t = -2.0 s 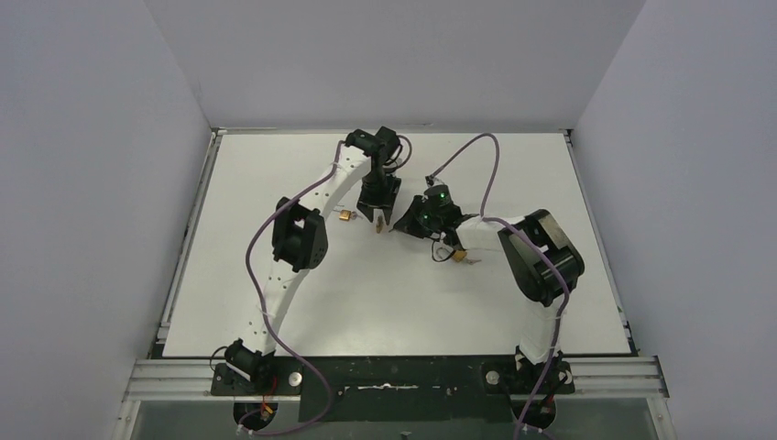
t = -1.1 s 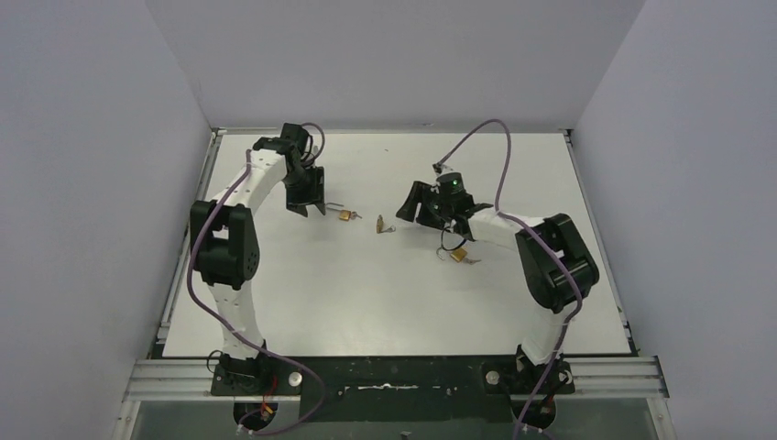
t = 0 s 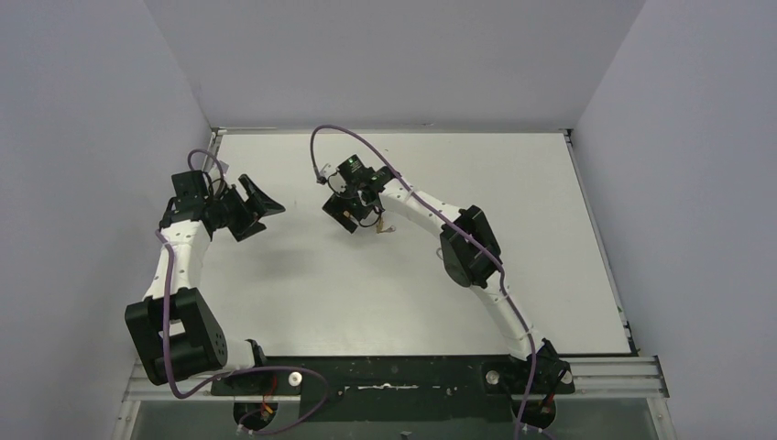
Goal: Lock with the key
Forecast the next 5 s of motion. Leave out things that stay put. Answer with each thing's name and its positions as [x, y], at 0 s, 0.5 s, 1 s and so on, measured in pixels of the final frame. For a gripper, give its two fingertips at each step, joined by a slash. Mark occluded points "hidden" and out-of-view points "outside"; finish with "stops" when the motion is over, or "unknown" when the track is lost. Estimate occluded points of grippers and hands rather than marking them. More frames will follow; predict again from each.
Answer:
long-shackle brass padlock: [341, 213] [341, 213] [342, 213] [342, 213] hidden hidden [338, 191] [367, 192] [373, 190] [367, 186] [367, 185]
small keys on a ring: hidden hidden hidden hidden hidden hidden [356, 210] [385, 211] [397, 212] [390, 209] [392, 207]
robot's left gripper: [267, 224]/[283, 209] [267, 221]/[283, 207] [266, 220]/[281, 205] [265, 219]/[280, 204] [264, 219]/[279, 204] [265, 215]/[280, 201] [308, 175]/[318, 183] [353, 175]/[345, 196] [348, 171]/[341, 191] [350, 167]/[345, 185] [355, 172]/[352, 180]
robot's right gripper: [348, 228]/[364, 208] [342, 229]/[356, 211] [341, 221]/[350, 209] [343, 223]/[350, 214] [343, 223]/[347, 216] [344, 234]/[348, 228] [353, 200]/[357, 192] [377, 204]/[380, 197] [382, 203]/[385, 196] [379, 200]/[381, 193] [377, 199]/[379, 192]

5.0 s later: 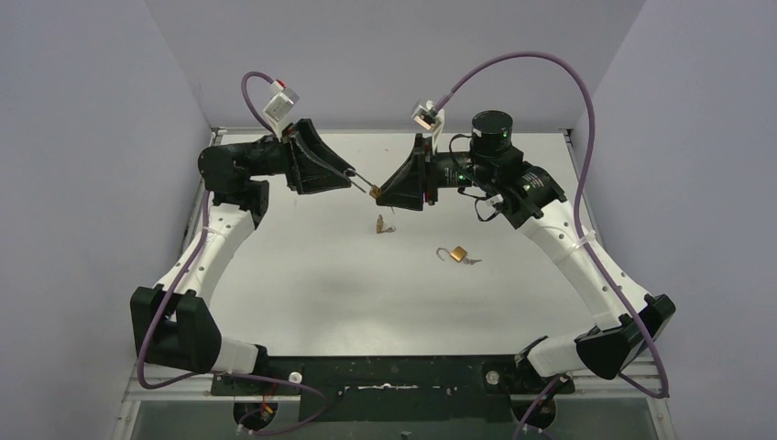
long-shackle brass padlock: [367, 185] [365, 184] [356, 167] [348, 154] stops
small keys on a ring: [392, 207] [387, 207] [374, 183] [373, 164] [370, 162] [370, 162] [371, 163] [370, 165] [370, 168] stops
robot's left gripper: [355, 172]/[352, 180] [353, 174]/[353, 174] [346, 158]/[346, 158] [331, 149]/[331, 149] stops
robot's right gripper: [377, 199]/[379, 192] [376, 195]/[380, 185] [386, 181]/[404, 158] [379, 178]/[384, 148] [359, 165]/[358, 142] [361, 159]/[355, 140] [349, 169]/[345, 155] [348, 168]/[345, 159] [351, 164]/[349, 159] [352, 164]/[352, 163] [354, 166]/[353, 165]

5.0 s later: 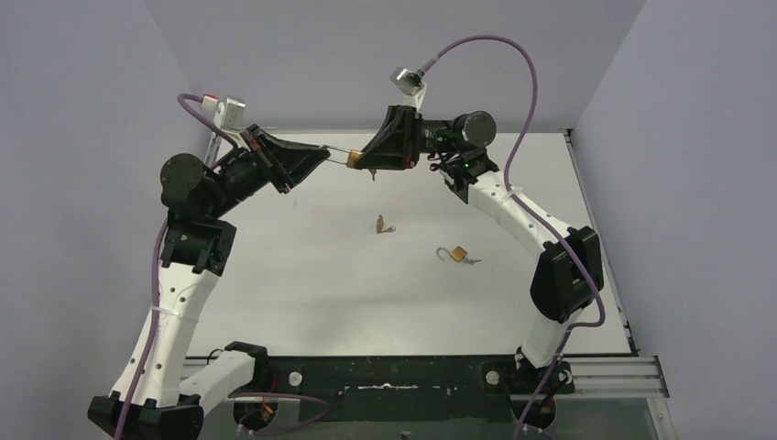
long-shackle brass padlock: [346, 157] [344, 156] [348, 156] [352, 161] [355, 162] [361, 174] [357, 167] [357, 167] [356, 169] [344, 167] [323, 177]
small keys on a ring: [373, 173] [370, 170] [371, 174] [374, 178] [374, 178] [370, 187] [368, 180] [369, 182] [366, 185] [367, 201] [374, 230]
robot's left gripper: [327, 149]/[327, 149] [327, 148]/[327, 148] [337, 144]/[337, 144] [347, 153]/[347, 153] [342, 145]/[342, 145] [350, 159]/[350, 159] [347, 149]/[347, 149] [346, 151]/[346, 151] [346, 152]/[346, 152] [337, 153]/[337, 153] [311, 151]/[311, 151]
robot's right gripper: [354, 166]/[353, 165] [351, 164]/[350, 164] [353, 168]/[352, 167] [358, 173]/[357, 172] [355, 165]/[353, 164] [387, 156]/[384, 132] [379, 193]/[385, 174] [363, 207]/[368, 191] [362, 191]/[363, 189] [367, 195]/[367, 195] [383, 228]/[383, 228]

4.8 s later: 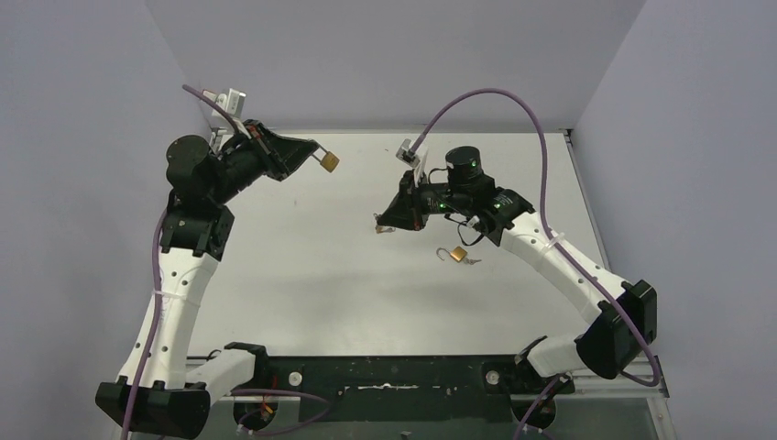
long-shackle brass padlock: [328, 159] [315, 210] [327, 221] [343, 226] [353, 220] stops
small keys on a ring: [376, 221] [370, 245] [365, 249] [374, 253] [382, 251] [382, 250] [381, 250] stops
robot's left gripper: [316, 143]/[316, 143] [308, 194]/[308, 194] [322, 225]/[322, 225] [341, 215]/[341, 215] [352, 202]/[352, 202] [350, 207]/[350, 207] [350, 208]/[350, 208] [351, 209]/[351, 209] [349, 210]/[352, 211] [346, 212]/[356, 214] [347, 203]/[361, 206]
robot's right gripper: [379, 220]/[379, 220] [374, 245]/[374, 245] [364, 253]/[364, 253] [377, 251]/[377, 251] [385, 248]/[385, 248] stops

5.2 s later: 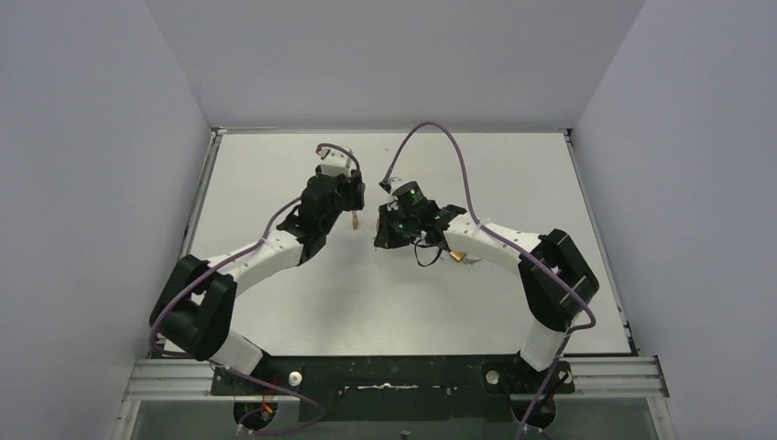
small keys on a ring: [375, 247] [362, 225] [366, 223] [366, 230] [364, 238] stops
robot's left gripper: [345, 181]/[360, 183] [286, 158]/[304, 157] [279, 163]/[298, 162] [278, 167]/[296, 166] [278, 170]/[297, 169] [294, 172]/[312, 175] [304, 182]/[331, 194] [316, 189]/[338, 206] stops
robot's right gripper: [378, 244]/[378, 244] [364, 221]/[364, 221] [365, 218]/[365, 218] [368, 222]/[369, 222] [366, 222]/[371, 221] [412, 183]/[430, 181] [459, 254]/[488, 250] [448, 253]/[471, 246] [449, 253]/[469, 247] [448, 260]/[465, 254] [450, 255]/[460, 251]

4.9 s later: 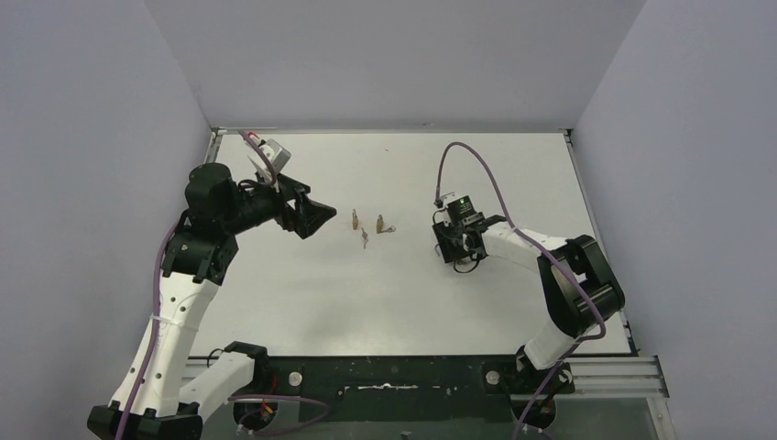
short-shackle brass padlock with keys: [454, 254] [443, 252] [405, 237] [396, 240] [395, 236] [395, 235] [397, 234] [400, 232] [394, 231] stops
robot's left gripper: [311, 188]/[334, 209] [317, 189]/[338, 209] [357, 210]/[366, 218] [373, 218]/[376, 223] [378, 227]/[380, 230] [382, 231]/[383, 233] [379, 226]/[381, 228] [370, 207]/[372, 213] [382, 212]/[380, 220] [380, 221]/[377, 225] [379, 224]/[377, 226]
robot's right gripper: [449, 256]/[462, 251] [441, 256]/[451, 252] [405, 236]/[412, 229] [396, 241]/[401, 235] [394, 238]/[399, 232] [394, 238]/[399, 232] [397, 235]/[402, 229] [399, 233]/[404, 227] [394, 232]/[397, 226] stops

